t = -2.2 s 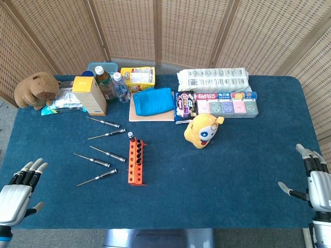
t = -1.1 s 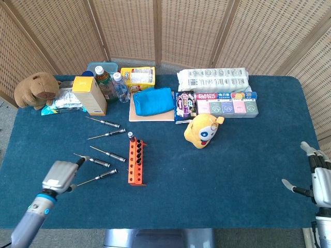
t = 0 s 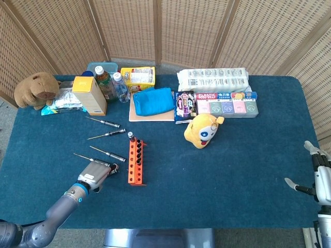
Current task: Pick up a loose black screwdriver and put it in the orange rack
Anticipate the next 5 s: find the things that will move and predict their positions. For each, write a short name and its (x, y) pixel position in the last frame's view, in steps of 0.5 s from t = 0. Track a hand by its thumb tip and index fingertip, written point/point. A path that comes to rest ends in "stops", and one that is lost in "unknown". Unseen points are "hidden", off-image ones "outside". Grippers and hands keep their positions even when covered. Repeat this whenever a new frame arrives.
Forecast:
left robot hand: (100, 188)/(117, 166) (101, 187)/(118, 166) (101, 191)/(117, 170) (99, 195)/(115, 175) (96, 196)/(113, 177) (95, 193)/(111, 174) (96, 196)/(112, 177) (98, 197)/(115, 179) (102, 195)/(116, 178) (105, 193)/(117, 178) (108, 193)/(119, 180)
right robot hand: (285, 179)/(306, 142) (287, 178)/(309, 141) (289, 178)/(312, 141) stops

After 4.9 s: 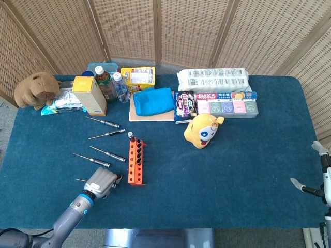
black screwdriver: (98, 183) (98, 183) (98, 183) (104, 176) (104, 176) (102, 173) (98, 174) (100, 167) (103, 152) (109, 146) (115, 144)
left robot hand: (108, 193)/(119, 180) (110, 192)/(119, 180) (111, 190)/(120, 181) (112, 189)/(119, 181) (111, 187)/(117, 180) (104, 183)/(109, 177) (93, 182)/(101, 173) (88, 173)/(96, 165) (90, 158)/(98, 149) (97, 150)/(105, 140) (104, 146)/(112, 136)

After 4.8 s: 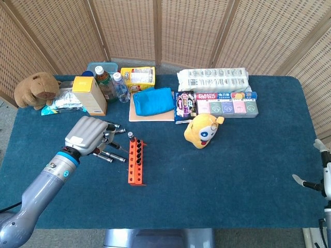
black screwdriver: (115, 145) (116, 143) (115, 141) (117, 140) (119, 139) (123, 140) (129, 142) (133, 144) hidden hidden hidden
left robot hand: (104, 147)/(111, 137) (105, 145)/(112, 135) (104, 143)/(111, 133) (106, 141)/(113, 132) (108, 141)/(116, 132) (113, 142)/(121, 132) (118, 142)/(130, 126) (118, 140)/(133, 119) (127, 142)/(144, 121) (136, 146)/(153, 126) (136, 147)/(152, 126)
right robot hand: (293, 175)/(316, 140) (294, 175)/(318, 140) (294, 175)/(318, 139) (294, 174)/(318, 139) (295, 174)/(319, 139) (296, 174)/(321, 139) (297, 173)/(323, 139) (298, 173)/(323, 139) (298, 173)/(323, 139) stops

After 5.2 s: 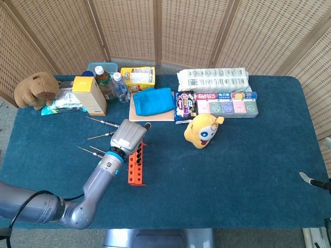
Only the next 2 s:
left robot hand: (134, 146)/(149, 126) (132, 142)/(147, 119) (134, 140)/(148, 116) (136, 141)/(151, 117) (136, 139)/(151, 115)

